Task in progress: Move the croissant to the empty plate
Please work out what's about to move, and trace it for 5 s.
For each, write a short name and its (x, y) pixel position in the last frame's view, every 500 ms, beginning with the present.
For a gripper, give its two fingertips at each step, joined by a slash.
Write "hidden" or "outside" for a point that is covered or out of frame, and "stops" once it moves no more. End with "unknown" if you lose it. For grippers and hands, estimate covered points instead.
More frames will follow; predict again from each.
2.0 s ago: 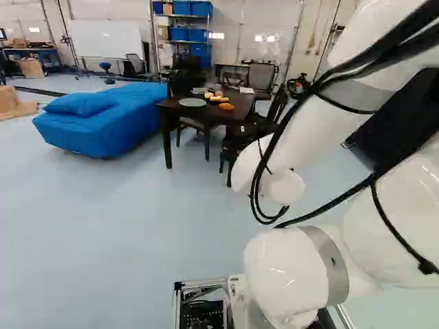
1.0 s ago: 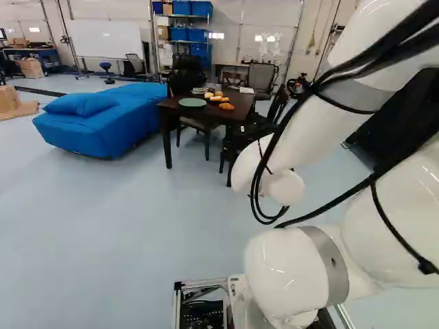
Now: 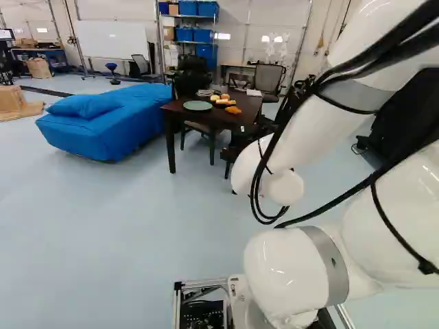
golden croissant: (233, 110) (235, 114) (227, 118) (217, 123) (214, 129) (222, 134) (228, 140) (230, 143) stops
robot's right gripper: (227, 151)/(256, 151) (227, 151)/(256, 151) (227, 151)/(256, 151) (227, 151)/(256, 151) (227, 151)/(256, 151) (227, 151)/(256, 151) (227, 151)/(256, 151) (227, 151)/(256, 151) (227, 151)/(256, 150) (227, 146)/(256, 146) (229, 137)/(258, 137)

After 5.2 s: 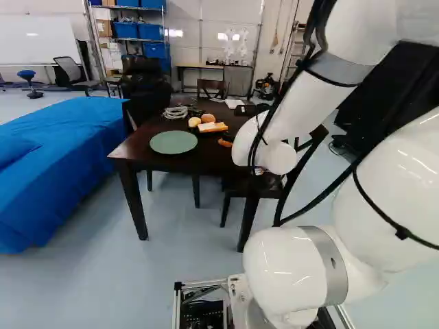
robot's right gripper: (229, 135)/(257, 135) (227, 130)/(255, 130) (227, 129)/(254, 129) (228, 129)/(254, 129) (227, 128)/(254, 128) (227, 127)/(254, 127) (227, 125)/(253, 122) (225, 127)/(250, 121) (224, 131)/(248, 125) (225, 135)/(249, 128) (223, 134)/(245, 125)

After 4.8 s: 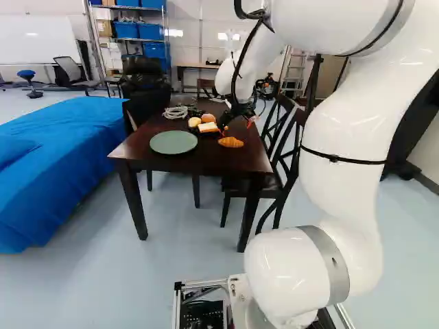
robot's right gripper: (224, 135)/(247, 128) (224, 134)/(243, 123) (229, 138)/(242, 124) (231, 142)/(238, 125) (234, 142)/(237, 127) (234, 143)/(237, 128) (229, 147)/(233, 133) (229, 148)/(232, 135) (229, 148)/(232, 135) (229, 148)/(232, 136) (230, 147)/(232, 139)

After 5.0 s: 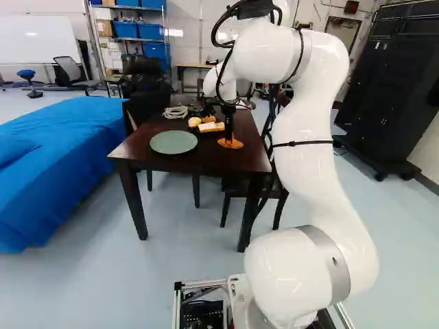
golden croissant: (230, 143) (230, 143) (230, 141) (231, 135) (228, 130) (218, 128) (205, 129) (193, 129) (184, 128) (178, 127) (174, 128)
robot's right gripper: (230, 147)/(232, 139) (230, 147)/(231, 141) (230, 144)/(232, 138) (231, 138)/(232, 132) (228, 133)/(229, 127) (217, 132)/(218, 125) (203, 133)/(206, 127) (193, 132)/(195, 126) (184, 132)/(186, 125) (177, 131)/(179, 124) (174, 132)/(177, 126)

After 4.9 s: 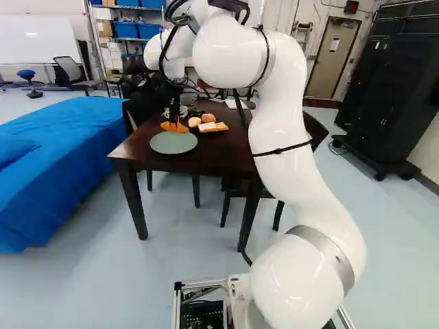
golden croissant: (174, 127) (175, 131) (175, 135) (175, 139) (175, 143) stops
robot's right gripper: (174, 131)/(177, 125) (175, 138)/(177, 131) (175, 139)/(177, 132) (175, 144)/(178, 137) (175, 144)/(178, 135) (174, 145)/(179, 131) (176, 145)/(181, 131) (177, 140)/(183, 126) (176, 134)/(182, 120) (175, 128)/(182, 114) (179, 124)/(187, 109)

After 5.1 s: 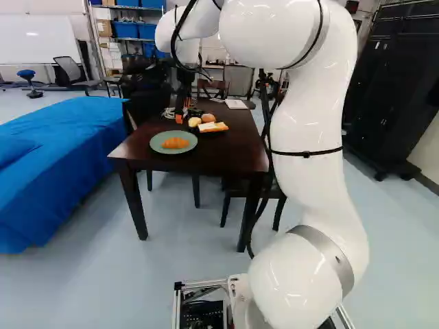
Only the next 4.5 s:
robot's right gripper: (179, 124)/(187, 109) (180, 124)/(187, 109) (182, 126)/(191, 110) (185, 128)/(197, 112) (190, 131)/(205, 115) (198, 135)/(217, 120) (206, 139)/(229, 128) (214, 143)/(240, 136) (220, 147)/(248, 143) (224, 149)/(253, 148)

